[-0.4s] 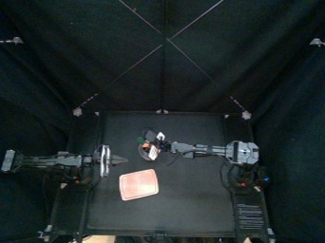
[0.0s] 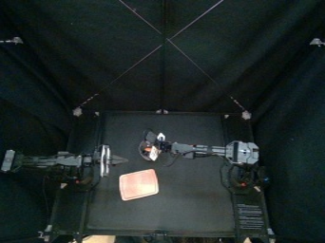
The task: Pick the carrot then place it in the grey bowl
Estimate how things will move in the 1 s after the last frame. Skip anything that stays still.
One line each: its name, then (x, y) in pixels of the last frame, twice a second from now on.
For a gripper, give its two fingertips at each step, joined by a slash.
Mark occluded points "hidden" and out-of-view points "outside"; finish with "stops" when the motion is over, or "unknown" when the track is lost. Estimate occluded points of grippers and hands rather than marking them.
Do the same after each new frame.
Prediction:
right gripper: (149, 143)/(145, 153) (161, 147)/(158, 161) (183, 158)/(183, 172)

